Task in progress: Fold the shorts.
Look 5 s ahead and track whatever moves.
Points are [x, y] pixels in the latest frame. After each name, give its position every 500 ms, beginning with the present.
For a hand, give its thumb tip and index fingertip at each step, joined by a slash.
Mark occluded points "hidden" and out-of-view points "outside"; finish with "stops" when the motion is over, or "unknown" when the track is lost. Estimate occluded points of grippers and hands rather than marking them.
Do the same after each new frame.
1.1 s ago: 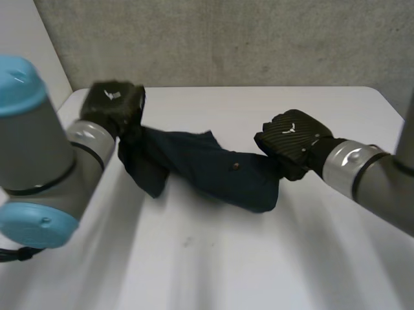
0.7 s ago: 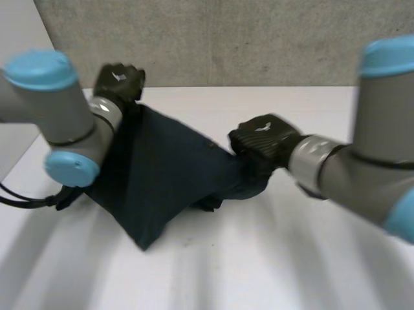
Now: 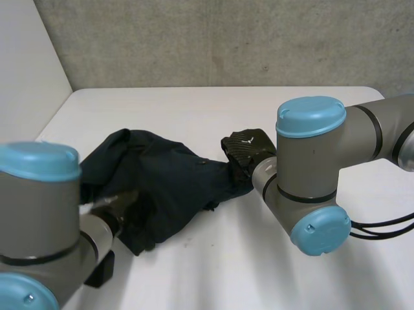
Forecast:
dark navy shorts: [162, 184] [158, 182] [175, 152] [195, 143] [199, 88] [203, 136] [209, 167] [213, 165] [216, 163] [212, 167] [210, 168]
left robot hand: [146, 243]/[150, 208] [144, 240]/[146, 223] [98, 130]/[103, 116] [124, 87]/[130, 75] outside [124, 160]/[132, 147] [132, 188]/[141, 173] [150, 159]/[157, 144] [168, 130]/[173, 114] [176, 135]/[182, 99] [158, 155]/[168, 107]
right robot hand: [242, 177]/[230, 163] [244, 177]/[232, 161] [260, 112]/[246, 94] [263, 89]/[253, 76] outside [274, 157]/[262, 143] [280, 188]/[268, 174] [280, 164]/[270, 151] [280, 141]/[273, 129] [284, 145]/[272, 108] [292, 176]/[272, 126]

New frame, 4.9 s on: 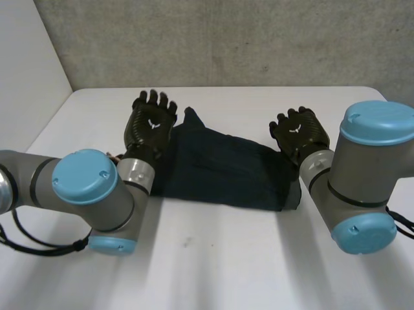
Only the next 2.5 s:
dark navy shorts: [210, 168] [210, 168] [210, 168] [213, 167] [243, 182] [234, 180]
left robot hand: [163, 150]/[173, 104] [137, 176]/[149, 121] [138, 185]/[152, 136] [135, 181]/[148, 130] [122, 170]/[138, 116] [189, 156]/[207, 98]
right robot hand: [292, 174]/[272, 125] [292, 181]/[269, 130] [272, 222]/[256, 171] [287, 201]/[276, 185] [294, 152]/[275, 121] [272, 159]/[251, 111]

